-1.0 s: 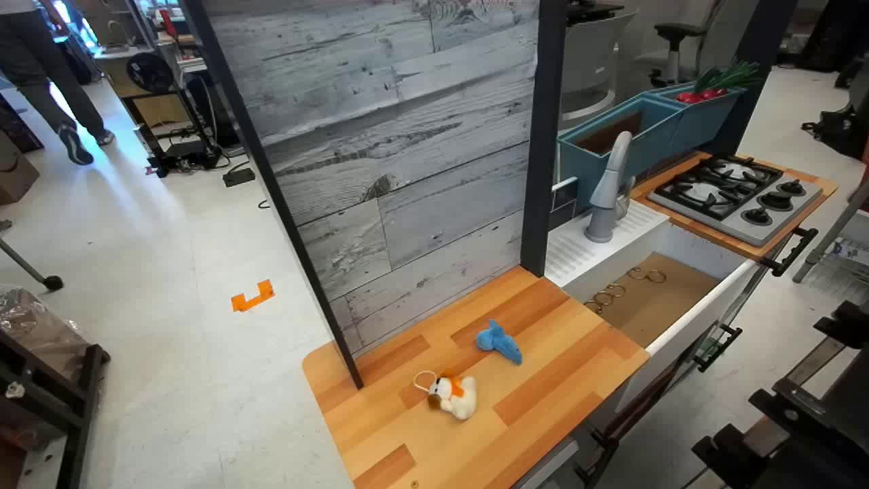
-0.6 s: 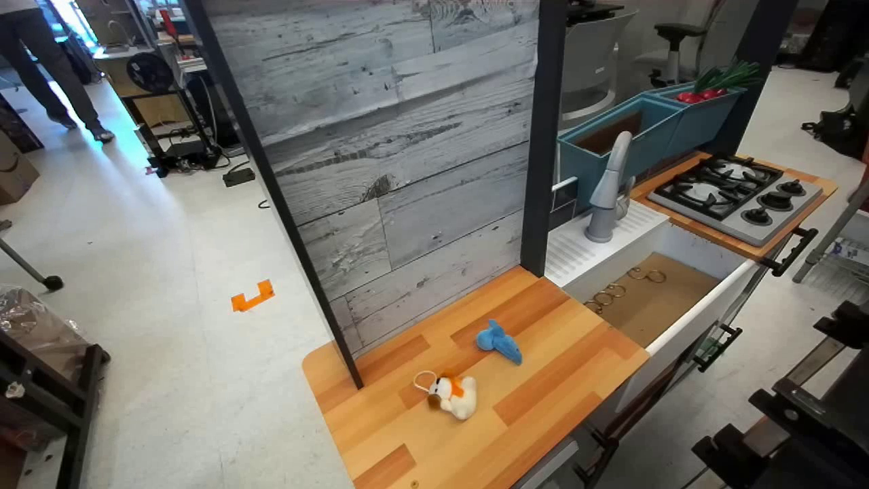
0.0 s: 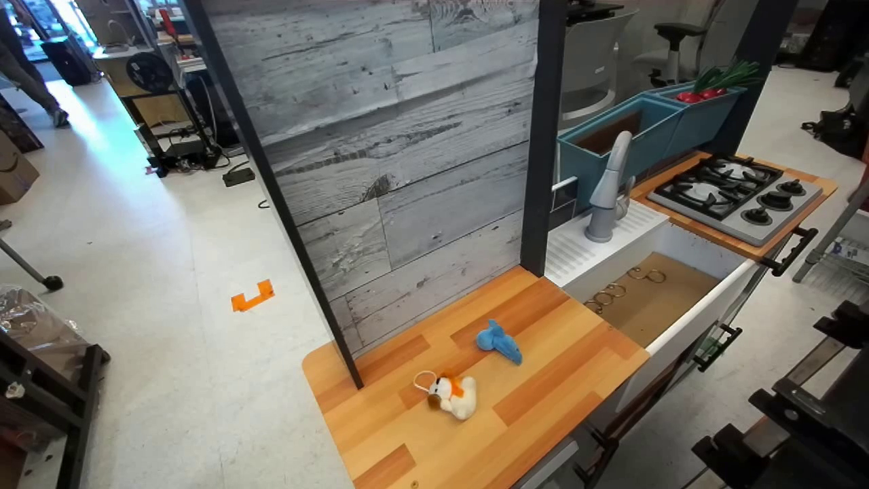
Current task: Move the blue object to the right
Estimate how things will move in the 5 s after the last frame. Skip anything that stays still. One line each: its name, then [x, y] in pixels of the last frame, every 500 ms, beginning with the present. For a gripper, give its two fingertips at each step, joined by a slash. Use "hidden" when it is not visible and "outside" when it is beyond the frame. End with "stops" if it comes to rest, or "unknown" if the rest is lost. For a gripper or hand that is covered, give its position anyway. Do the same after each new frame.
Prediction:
blue plush toy: [498, 342] [498, 342] [498, 342] [498, 342] [498, 342] [498, 342] [498, 342] [498, 342] [498, 342] [501, 341] [519, 340]
gripper: outside outside [809, 112]/[789, 152] [694, 220]/[667, 268] [610, 265]/[581, 312] [579, 304]/[551, 355] [566, 311]/[537, 358] [558, 325]/[528, 371] [544, 321]/[517, 366] [531, 334]/[520, 354] [544, 353]/[543, 354]

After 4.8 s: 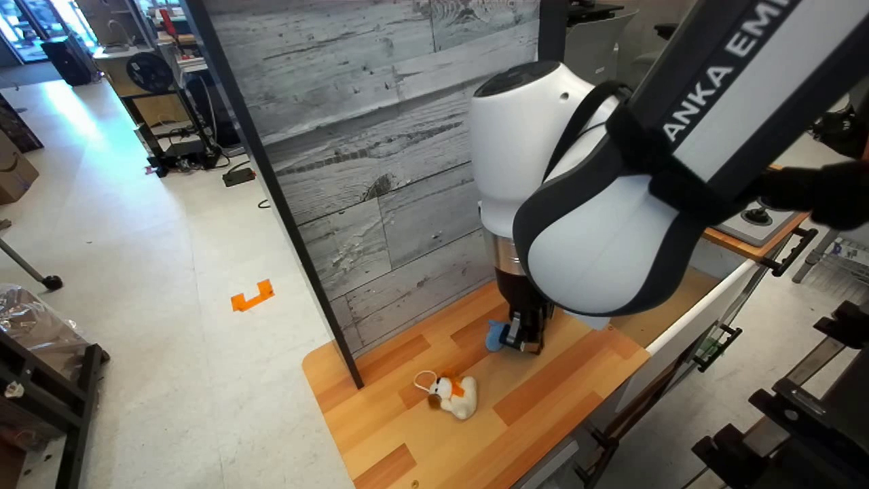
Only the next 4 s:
blue plush toy: [506, 338] [537, 342] [633, 316] [679, 316] [644, 308] [607, 313] [581, 320] stops
gripper: [536, 346]/[534, 350] [565, 352]/[564, 354] [670, 324]/[669, 326] [725, 322]/[725, 324] [684, 312]/[683, 314] [631, 312]/[631, 314] [613, 328]/[612, 330] [602, 314]/[594, 343] [618, 287]/[605, 344]

